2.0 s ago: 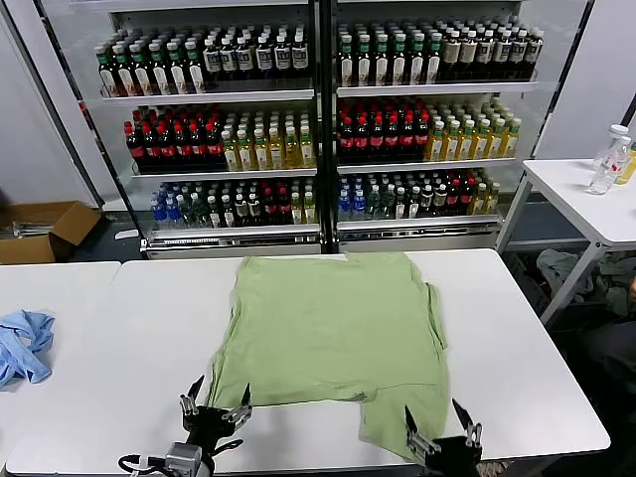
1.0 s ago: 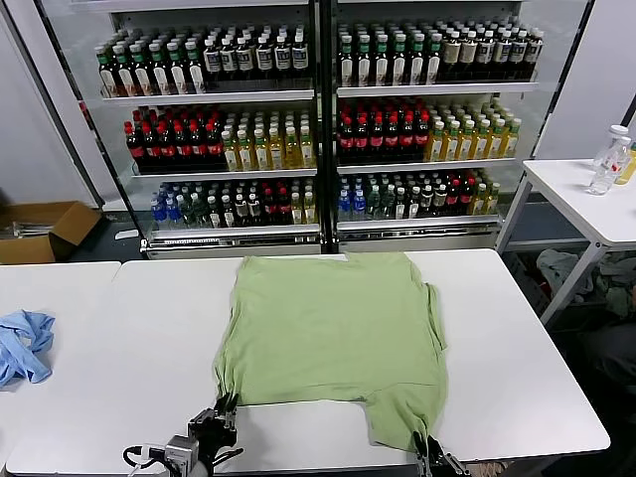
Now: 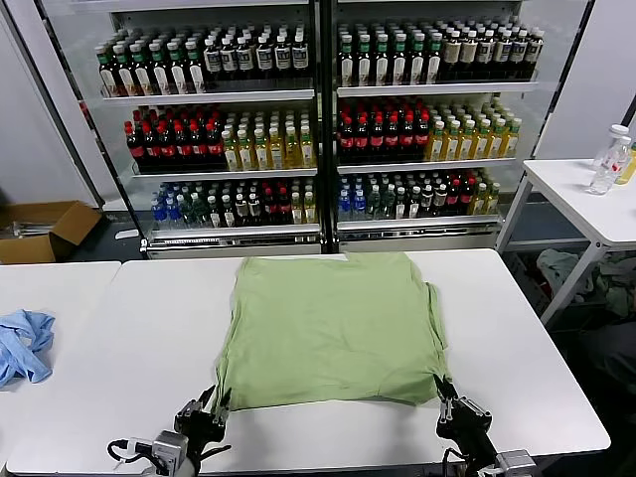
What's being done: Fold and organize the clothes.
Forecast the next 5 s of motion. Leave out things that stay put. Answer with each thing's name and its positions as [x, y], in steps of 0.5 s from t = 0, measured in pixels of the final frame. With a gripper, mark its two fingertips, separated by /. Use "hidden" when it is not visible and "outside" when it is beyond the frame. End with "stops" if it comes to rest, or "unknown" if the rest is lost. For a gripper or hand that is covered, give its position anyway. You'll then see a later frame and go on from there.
green polo shirt: [333, 332] [333, 332] [333, 330] [333, 320] [336, 307] [335, 305] [334, 305] [335, 312] [337, 320] [338, 330] [339, 346]
robot's left gripper: [214, 387]/[230, 391] [209, 399]/[236, 406] [225, 405]/[228, 406] [221, 371]/[223, 371] [231, 323]/[233, 323] [237, 311]/[240, 311] [217, 327]/[241, 328] [227, 337]/[243, 338] [237, 350]/[239, 350] [228, 397]/[230, 397] [200, 396]/[219, 398]
robot's right gripper: [434, 380]/[431, 381] [434, 382]/[431, 382] [438, 372]/[435, 373] [446, 343]/[443, 343] [438, 314]/[435, 314] [423, 308]/[414, 310] [443, 328]/[412, 335] [433, 345]/[412, 349] [430, 354]/[427, 355] [445, 387]/[441, 389] [472, 364]/[444, 373]

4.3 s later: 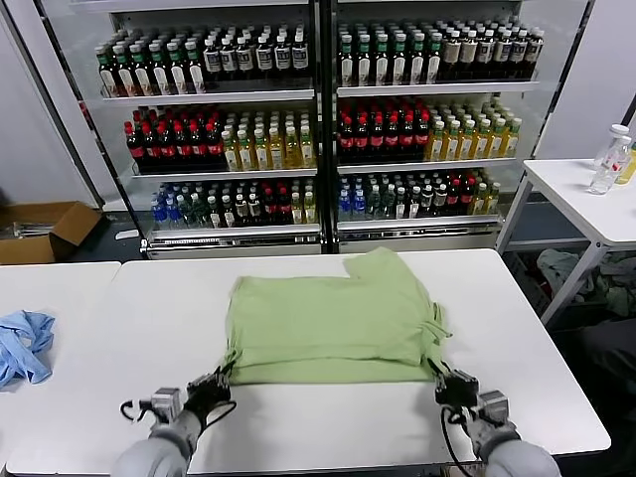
green polo shirt: [338, 324] [339, 340] [339, 356] [340, 369] [339, 367] [337, 365] [336, 364] [340, 365] [343, 375] [343, 385] [342, 387]
robot's left gripper: [232, 372]/[234, 372] [214, 413]/[222, 414] [193, 365]/[227, 367] [205, 322]/[241, 325] [214, 318]/[241, 320] [231, 327]/[238, 327] [237, 319]/[239, 319] [236, 314]/[237, 314] [240, 341]/[242, 341] [235, 357]/[243, 358] [212, 376]/[246, 379]
robot's right gripper: [438, 371]/[434, 373] [461, 382]/[444, 388] [471, 331]/[432, 342] [433, 293]/[399, 300] [405, 289]/[375, 295] [390, 297]/[376, 300] [383, 290]/[381, 291] [405, 281]/[402, 282] [425, 317]/[422, 318] [439, 357]/[427, 359] [449, 372]/[414, 379]

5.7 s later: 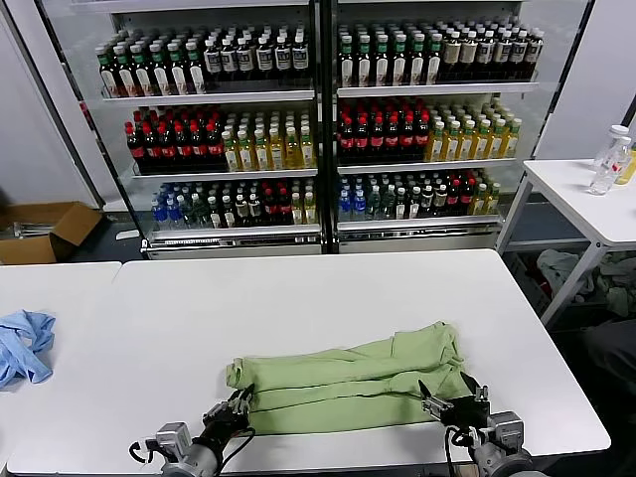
green polo shirt: [345, 387] [309, 387] [237, 379] [278, 381] [283, 385] [282, 385] [283, 385] [287, 385] [287, 386] [188, 365] [169, 352]
robot's left gripper: [249, 393]/[257, 392] [194, 377]/[196, 376] [137, 328]/[140, 327] [242, 324]/[244, 323] [309, 356]/[320, 354] [258, 357]/[290, 355] [219, 368]/[250, 358] [238, 371]/[252, 362] [244, 363]/[245, 362] [149, 334]/[150, 332] [149, 308]/[151, 307]
robot's right gripper: [460, 376]/[420, 383] [462, 369]/[421, 375] [459, 365]/[419, 372] [461, 367]/[421, 373] [461, 367]/[420, 373] [459, 366]/[419, 371] [460, 367]/[420, 372] [462, 368]/[421, 373] [465, 366]/[424, 371] [459, 361]/[419, 366] [457, 357]/[416, 362]

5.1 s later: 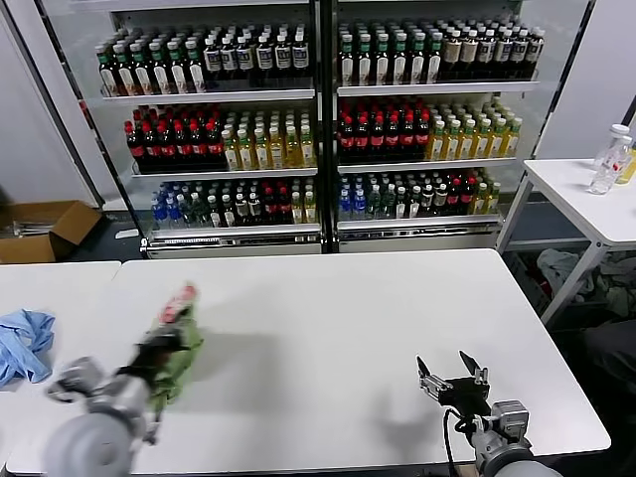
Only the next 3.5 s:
green polo shirt: [171, 350] [243, 350] [301, 350] [302, 350] [311, 348] [344, 343] stops
robot's left gripper: [184, 308]/[186, 307] [334, 322]/[336, 321] [342, 306]/[363, 306] [242, 318]/[280, 314] [214, 332]/[254, 327] [211, 334]/[252, 331] [211, 335]/[255, 335] [206, 337]/[253, 339]
robot's right gripper: [459, 356]/[418, 361] [465, 344]/[424, 349] [435, 331]/[396, 336] [374, 337]/[342, 340] [366, 335]/[356, 336] [406, 314]/[395, 316] [448, 308]/[410, 315] [469, 325]/[422, 331]

